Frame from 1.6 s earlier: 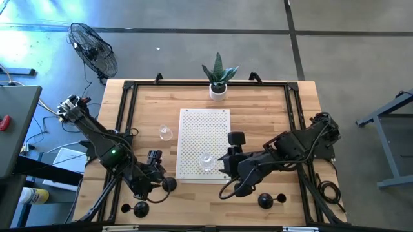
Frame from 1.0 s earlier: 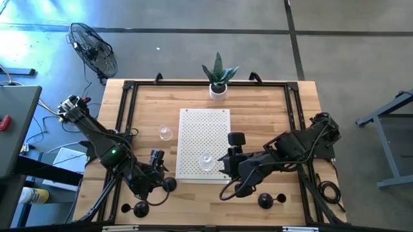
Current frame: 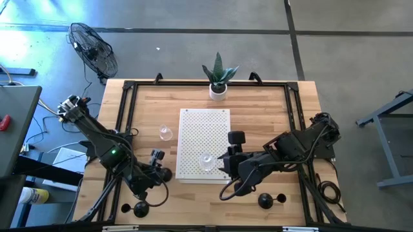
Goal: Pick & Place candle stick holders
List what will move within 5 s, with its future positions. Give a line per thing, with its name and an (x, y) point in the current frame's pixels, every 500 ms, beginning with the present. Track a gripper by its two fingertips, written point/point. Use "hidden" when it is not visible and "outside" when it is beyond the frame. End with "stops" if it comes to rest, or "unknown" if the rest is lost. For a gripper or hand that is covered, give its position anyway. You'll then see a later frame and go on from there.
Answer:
black candlestick holder: (163, 173) (162, 164) (161, 155) (161, 146) (164, 105) (175, 94) (181, 101) (183, 103) (187, 106) (190, 107) (190, 108)
robot's left gripper: (167, 177)/(165, 181) (162, 175)/(161, 179) (157, 159)/(155, 164) (154, 138)/(154, 144) (141, 79)/(144, 84) (166, 73)/(168, 76) (175, 82)/(176, 85) (185, 86)/(186, 90) (188, 89)/(189, 93) (192, 92)/(192, 96) (188, 93)/(188, 98)
robot's right gripper: (219, 168)/(218, 159) (219, 167)/(218, 158) (220, 167)/(218, 159) (220, 164)/(219, 155) (226, 162)/(224, 153) (231, 157)/(229, 148) (232, 145)/(232, 137) (234, 140)/(234, 131) stops

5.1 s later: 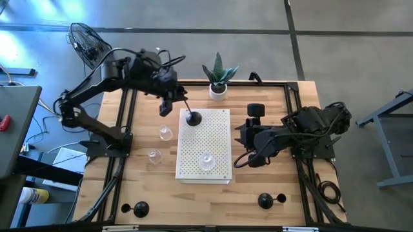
robot's left gripper: (187, 93)/(187, 97) (188, 97)/(188, 101) (186, 95)/(187, 99) (185, 97)/(185, 101) (184, 97)/(184, 101) (183, 96)/(183, 100) (184, 96)/(184, 100) (184, 95)/(185, 102) (183, 93)/(184, 101) (184, 94)/(186, 102) (180, 96)/(181, 103)

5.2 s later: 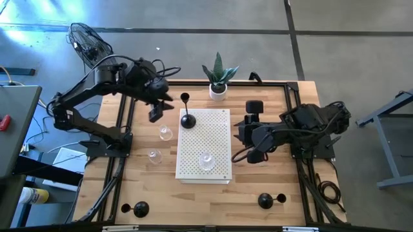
robot's left gripper: (173, 100)/(174, 107) (148, 133)/(146, 139) (136, 150)/(138, 156) (126, 178)/(130, 185) (123, 195)/(129, 201) (115, 202)/(120, 209) (118, 203)/(123, 210) stops
robot's right gripper: (235, 135)/(234, 126) (234, 133)/(233, 125) (231, 132)/(231, 123) (227, 135)/(226, 126) (221, 142)/(219, 134) (216, 154)/(213, 146) (215, 153)/(212, 146) (215, 155)/(212, 147) (217, 159)/(213, 151) stops

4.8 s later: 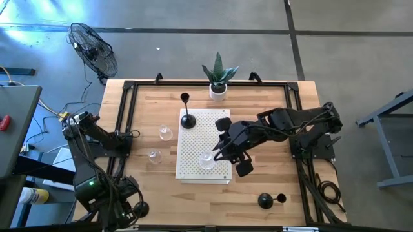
black candlestick holder: (136, 209) (136, 209) (136, 209) (135, 209) (136, 206) (140, 202) (150, 196) (177, 159) (192, 133) (204, 124) (217, 115)
robot's left gripper: (120, 203)/(124, 210) (121, 204)/(125, 211) (122, 204)/(126, 211) (123, 204)/(126, 209) (123, 199)/(123, 200) (130, 197)/(130, 197) (130, 193)/(130, 193) (156, 150)/(156, 150) (179, 121)/(179, 122) (195, 112)/(195, 112) (197, 110)/(197, 111)
robot's right gripper: (217, 159)/(213, 151) (217, 159)/(213, 151) (217, 161)/(214, 153) (218, 162)/(214, 154) (217, 160)/(214, 152) (218, 159)/(215, 151) (223, 159)/(220, 151) (226, 156)/(223, 148) (223, 137)/(222, 127) (218, 129)/(217, 120) (219, 116)/(219, 108)

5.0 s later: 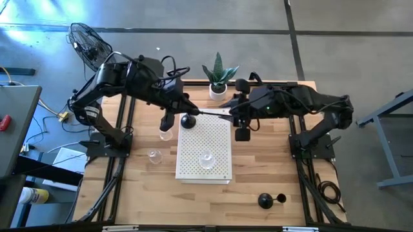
black candlestick holder: (217, 115) (217, 115) (217, 114) (217, 114) (217, 114) (218, 113) (244, 103) (257, 99) (249, 102) (242, 105) (228, 104)
robot's left gripper: (197, 110)/(197, 111) (197, 111)/(197, 111) (196, 110)/(196, 111) (198, 102)/(198, 108) (197, 101)/(196, 114) (188, 96)/(187, 111) (172, 96)/(170, 110) (169, 99)/(168, 112) (169, 94)/(169, 108) stops
robot's right gripper: (219, 116)/(219, 108) (218, 117)/(218, 110) (217, 115)/(217, 114) (218, 114)/(218, 114) (218, 115)/(218, 115) (218, 115)/(218, 115) (236, 104)/(236, 104) (265, 94)/(265, 94) (260, 108)/(260, 108) (234, 108)/(234, 108) (220, 106)/(220, 106)

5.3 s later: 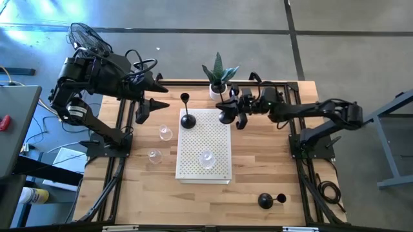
black candlestick holder: (223, 104) (217, 106) (216, 109) (216, 110) (216, 110) (216, 111) (217, 112) (223, 113) stops
robot's right gripper: (216, 105)/(216, 105) (210, 109)/(210, 109) (209, 112)/(209, 111) (209, 112)/(209, 112) (209, 113)/(209, 112) (209, 114)/(209, 114) (209, 115)/(209, 114) (209, 115)/(209, 115) stops

